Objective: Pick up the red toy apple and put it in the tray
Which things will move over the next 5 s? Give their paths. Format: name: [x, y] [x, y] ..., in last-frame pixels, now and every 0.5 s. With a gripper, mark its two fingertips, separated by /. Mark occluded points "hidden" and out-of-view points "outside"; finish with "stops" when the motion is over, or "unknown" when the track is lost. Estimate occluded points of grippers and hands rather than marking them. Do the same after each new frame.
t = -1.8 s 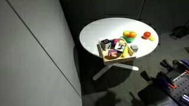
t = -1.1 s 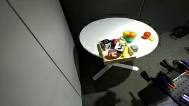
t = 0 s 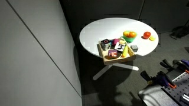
gripper: outside outside/[176, 12] [179, 18]/[166, 19] [174, 26]/[162, 26] [171, 30]/[160, 30] [171, 29]/[159, 30] [171, 29]/[159, 30] [169, 29]/[158, 29] [165, 31]/[155, 31] [160, 32]/[151, 33] [158, 31]/[149, 32]

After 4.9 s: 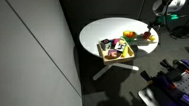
red toy apple: [147, 35] [147, 35] [147, 35] [147, 35] [147, 35] [147, 35] [147, 34] [148, 32] [147, 28] [147, 25] [149, 25]
gripper: [158, 31]/[149, 32] [156, 30]/[148, 31] [153, 30]/[145, 31] [152, 32]/[144, 32] [151, 33]/[143, 34] [150, 34]/[144, 35] [150, 34]/[144, 34] [151, 31]/[144, 31] [151, 28]/[144, 28] [151, 24]/[144, 24] [153, 24]/[145, 24]

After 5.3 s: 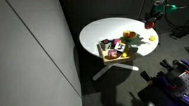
red toy apple: [149, 25] [149, 25] [148, 25] [143, 24] [136, 23] [131, 24] [127, 27] [124, 31] [123, 34] [122, 35] [122, 36]
gripper: [153, 24]/[146, 24] [153, 24]/[146, 24] [152, 24]/[144, 24] [147, 23]/[139, 23] [140, 21]/[133, 22] [135, 22]/[128, 23] [131, 25]/[124, 26] [128, 29]/[122, 30] [127, 32]/[120, 33] [126, 34]/[119, 35] [125, 35]/[118, 35]

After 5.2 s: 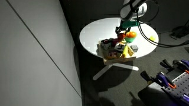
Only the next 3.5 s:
gripper: [125, 35]/[118, 36] [126, 35]/[118, 36] [126, 33]/[118, 34] [129, 28]/[120, 29] [134, 25]/[125, 27] [140, 21]/[131, 23] [146, 16]/[137, 19] [150, 10]/[141, 12]

